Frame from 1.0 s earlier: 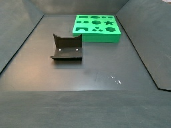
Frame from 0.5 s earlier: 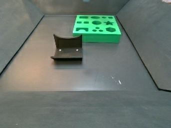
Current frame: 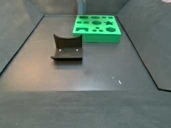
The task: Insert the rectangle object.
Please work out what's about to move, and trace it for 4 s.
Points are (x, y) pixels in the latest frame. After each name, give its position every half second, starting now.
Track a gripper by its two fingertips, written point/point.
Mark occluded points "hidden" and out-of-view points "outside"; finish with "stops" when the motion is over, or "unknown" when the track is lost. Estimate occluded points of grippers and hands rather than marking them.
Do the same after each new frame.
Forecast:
blue rectangular block: (82, 6) (83, 8) (84, 8) (84, 8) (83, 8) (82, 8) (82, 8) (85, 11) (85, 14)
robot gripper: (84, 3)/(78, 2) (84, 6)/(80, 5) (83, 7)/(82, 6) (82, 7)/(83, 6) (81, 7)/(83, 6) (79, 7)/(82, 5) (80, 7)/(82, 5) (82, 11)/(84, 9) (82, 16)/(84, 14)

